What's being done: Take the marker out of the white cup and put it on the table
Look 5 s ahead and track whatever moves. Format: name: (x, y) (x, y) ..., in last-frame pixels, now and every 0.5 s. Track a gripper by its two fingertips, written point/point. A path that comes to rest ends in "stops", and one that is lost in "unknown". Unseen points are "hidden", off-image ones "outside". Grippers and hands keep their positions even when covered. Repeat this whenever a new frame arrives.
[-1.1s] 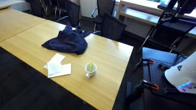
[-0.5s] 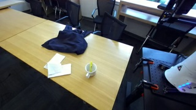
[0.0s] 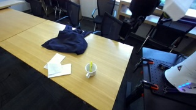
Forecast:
yellow marker: (91, 67) (91, 67) (91, 67) (91, 67) (91, 67) (91, 67) (91, 67) (91, 67) (91, 67) (91, 65) (94, 60)
gripper: (132, 32)/(122, 41) (108, 51)/(94, 55) (96, 60)/(83, 61) (95, 62)/(83, 64) (95, 61)/(85, 62) (94, 64)/(91, 64) (95, 67)/(90, 67) (94, 66)/(90, 66) (93, 67)/(89, 67) (91, 66)/(89, 66) (92, 59)/(90, 59)

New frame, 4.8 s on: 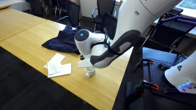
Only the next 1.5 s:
yellow marker: (91, 64) (98, 56) (107, 57) (104, 63)
gripper: (91, 61)/(89, 61) (99, 54)/(96, 54) (107, 56)/(106, 57) (104, 60)/(102, 61)

